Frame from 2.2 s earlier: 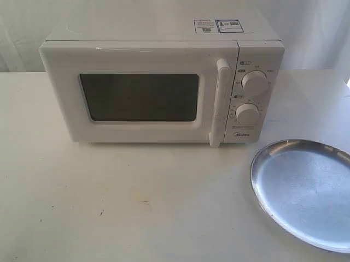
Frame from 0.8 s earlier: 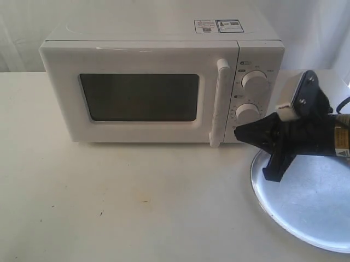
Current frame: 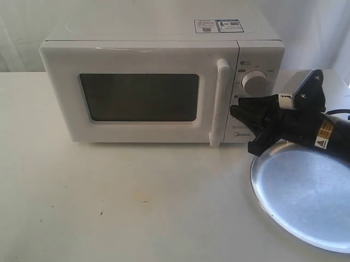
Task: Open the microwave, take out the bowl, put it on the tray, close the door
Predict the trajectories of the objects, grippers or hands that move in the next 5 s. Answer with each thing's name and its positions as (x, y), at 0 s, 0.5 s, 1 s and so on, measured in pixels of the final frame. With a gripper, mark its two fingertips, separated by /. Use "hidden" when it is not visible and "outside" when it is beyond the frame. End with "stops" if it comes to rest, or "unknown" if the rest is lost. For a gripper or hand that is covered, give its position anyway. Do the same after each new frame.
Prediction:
white microwave door: (142, 92) (142, 92) (142, 100) (141, 106) (141, 108) (140, 110) (140, 111) (107, 127) (41, 159) (39, 158) (36, 157)
beige bowl: hidden hidden hidden hidden hidden hidden hidden hidden (147, 93) (149, 88) (152, 83)
black robot gripper: (230, 111)/(239, 101) (202, 127)/(226, 108) (193, 138)/(206, 124) (192, 150)/(196, 140) (204, 166)/(209, 155) (215, 182)/(222, 171) (226, 152)/(228, 147) (214, 105)/(215, 100) (186, 118)/(187, 113) (179, 103)/(185, 98) (173, 88)/(182, 82)

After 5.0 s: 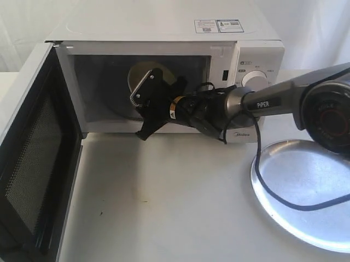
white microwave door: (36, 157) (36, 157) (36, 157) (36, 157) (36, 157) (36, 157) (36, 157) (48, 161) (84, 134) (121, 108) (142, 92)
beige bowl: (152, 82) (184, 134) (281, 163) hidden (286, 165) hidden hidden hidden hidden hidden (286, 165)
black robot gripper: (173, 87)/(182, 81) (178, 136)/(182, 128) (261, 166)/(265, 158) (263, 157)/(267, 148) (263, 163)/(268, 148) (179, 160)/(183, 145) (74, 154)/(77, 142) (29, 148)/(32, 137) (73, 115)/(76, 105) (117, 81)/(120, 74) (140, 58)/(143, 51)

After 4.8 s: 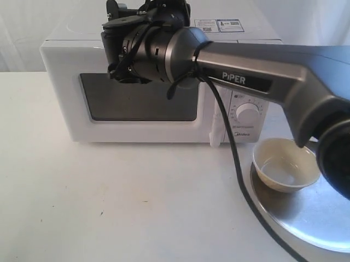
black robot gripper: (143, 61)/(146, 55) (137, 56)/(139, 48) outside outside outside outside outside outside outside outside outside

